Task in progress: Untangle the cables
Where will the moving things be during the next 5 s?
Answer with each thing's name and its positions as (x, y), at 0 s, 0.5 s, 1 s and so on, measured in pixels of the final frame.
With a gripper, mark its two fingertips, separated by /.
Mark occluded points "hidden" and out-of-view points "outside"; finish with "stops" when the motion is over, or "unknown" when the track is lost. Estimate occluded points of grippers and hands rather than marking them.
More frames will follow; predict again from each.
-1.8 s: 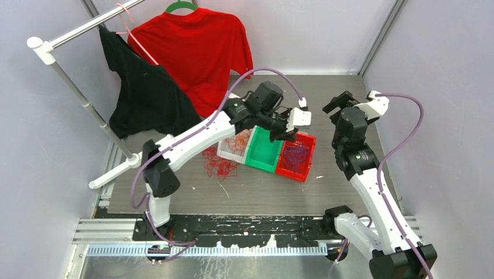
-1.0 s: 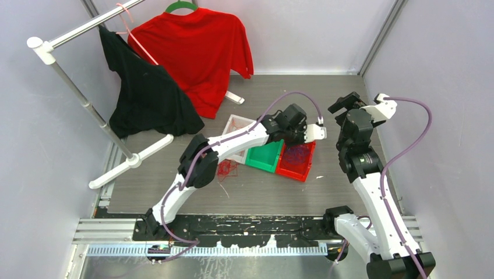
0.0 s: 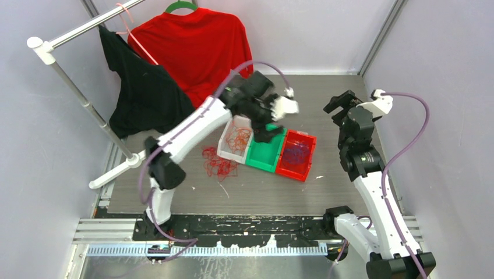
long red cable: (219, 164) (219, 164) (219, 164) (218, 163) (212, 159) (195, 144) (186, 120) (179, 101) (170, 92) (160, 90) (137, 91)
thin red cable: (222, 166) (222, 166) (222, 166) (222, 166) (220, 166) (208, 164) (203, 160) (191, 150) (188, 149) (191, 158) (170, 146)
robot's left gripper: (267, 120)/(270, 141) (201, 154)/(205, 166) (202, 157)/(209, 165) (208, 164)/(209, 165) (192, 144)/(192, 145) (179, 111)/(179, 112) (172, 87)/(172, 87) (157, 45)/(157, 46) (137, 22)/(138, 23) outside outside
robot's right gripper: (335, 98)/(352, 111) (317, 102)/(331, 111) (301, 106)/(316, 113) (301, 106)/(314, 111) (274, 108)/(288, 111) (216, 133)/(230, 123) (180, 141)/(192, 126) (183, 148)/(193, 137) (190, 148)/(196, 143) (194, 159)/(197, 157) (195, 174)/(203, 167)

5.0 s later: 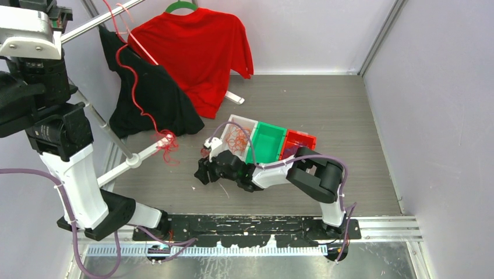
long red cable: (135, 91) (132, 92) (153, 86) (145, 91) (139, 96) (149, 93) (154, 90) (173, 105) (192, 139) (199, 151) (197, 152)
thin red cable: (168, 145) (166, 159) (189, 151) (178, 161) (171, 170) (181, 172) (185, 162) (191, 159) (196, 158) (200, 158) (196, 160)
robot's left gripper: outside outside outside outside outside outside outside (147, 65)/(148, 66) (185, 125)/(188, 128) (183, 122)/(192, 130) (188, 128)/(196, 131)
robot's right gripper: (195, 174)/(204, 167) (182, 156)/(197, 138) (173, 155)/(186, 136) (175, 148)/(189, 130) (166, 157)/(176, 141) (176, 166)/(184, 150) (174, 143)/(174, 143) (183, 144)/(183, 143) (189, 137)/(189, 137) (190, 142)/(190, 142) (187, 142)/(187, 142)

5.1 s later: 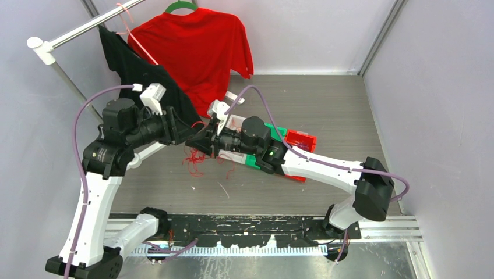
long red cable: (196, 152) (196, 151) (193, 152) (195, 152) (202, 153) (200, 160) (196, 160) (188, 143) (183, 137) (184, 119) (180, 96)
thin red cable: (194, 160) (195, 160) (191, 160) (195, 159) (203, 160) (202, 169) (198, 168) (192, 153) (182, 151) (190, 149) (196, 165)
robot's left gripper: (187, 128)/(195, 129) (193, 125)/(197, 124) (190, 116)/(191, 116) (188, 115)/(190, 115) (183, 125)/(190, 138) (190, 133)/(193, 147) (193, 138)/(193, 139) (191, 117)/(191, 117) (184, 100)/(185, 101) (177, 82)/(177, 82) (168, 59)/(169, 60)
robot's right gripper: (186, 141)/(186, 141) (184, 141)/(184, 141) (183, 141)/(183, 140) (186, 140)/(186, 140) (200, 137)/(200, 137) (193, 149)/(193, 149) (190, 152)/(190, 152) (181, 141)/(182, 139) (181, 142)/(183, 140) (188, 150)/(190, 148) (195, 160)/(198, 158)

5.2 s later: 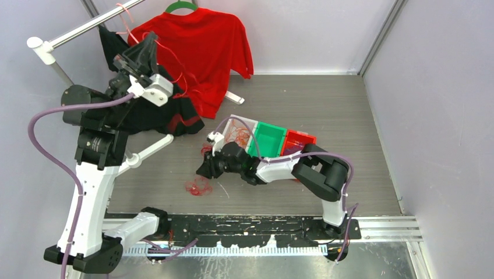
long red cable: (176, 79) (163, 77) (198, 103) (243, 120) (265, 134) (265, 135) (266, 144) (267, 146) stops
robot's left gripper: (155, 33)/(156, 33) (149, 28)/(150, 28) (196, 65)/(197, 66) (262, 96)/(262, 97) (275, 106)/(275, 106) (275, 105)/(275, 106) (281, 115)/(281, 116) (275, 118)/(275, 119) (272, 123)/(272, 131) (250, 98)/(253, 120) (181, 129)/(190, 147)
robot's right gripper: (197, 172)/(200, 170) (197, 170)/(207, 163) (209, 131)/(222, 124) (261, 126)/(276, 124) (277, 132)/(291, 132) (278, 135)/(291, 134) (289, 136)/(303, 137) (291, 136)/(304, 138) (292, 136)/(305, 138) (284, 135)/(297, 137) (217, 163)/(230, 154)

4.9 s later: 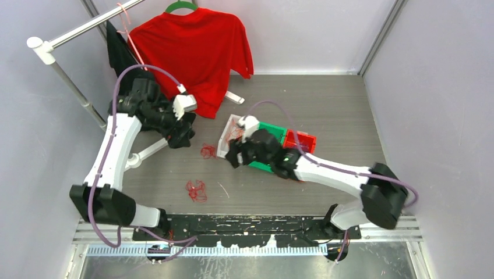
thin red cable: (196, 190) (196, 190) (209, 175) (221, 159) (238, 142) (252, 141) (262, 146) (266, 147) stops
robot's left gripper: (183, 126)/(192, 144) (179, 134)/(189, 152) (177, 133)/(187, 151) (178, 134)/(187, 152) (180, 135)/(188, 153) (179, 133)/(189, 152) (177, 130)/(189, 147) (185, 134)/(196, 149) (197, 144)/(203, 154) (205, 141)/(209, 148) (202, 147)/(202, 147)
robot's right gripper: (226, 157)/(240, 148) (193, 188)/(203, 178) (199, 178)/(199, 178) (217, 149)/(217, 149) (231, 120)/(231, 120) (245, 113)/(245, 113) (258, 123)/(258, 123) (261, 125)/(272, 122) (261, 107)/(275, 104) (257, 119)/(265, 118) (257, 117)/(264, 115)

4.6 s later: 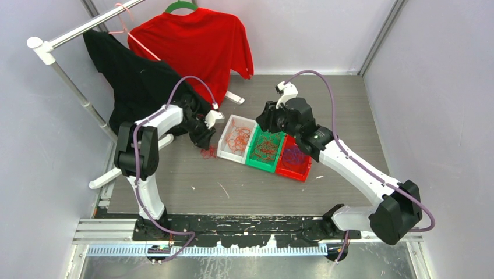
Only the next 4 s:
thin red cable: (208, 152) (204, 147) (199, 149) (202, 152) (228, 139) (259, 147) (266, 142) stops
robot's left gripper: (206, 144)/(208, 148) (199, 141)/(199, 142) (193, 143)/(193, 144) (195, 149)/(195, 150) (193, 138)/(202, 157) (184, 134)/(198, 151) (171, 123)/(189, 134) (176, 144)/(195, 149) (172, 140)/(191, 144)
robot's right gripper: (257, 119)/(265, 118) (252, 118)/(262, 116) (204, 149)/(216, 134) (204, 146)/(205, 145) (230, 135)/(232, 134) (264, 131)/(277, 127) (288, 114)/(312, 116) (345, 138)/(366, 151) (331, 137)/(351, 147)

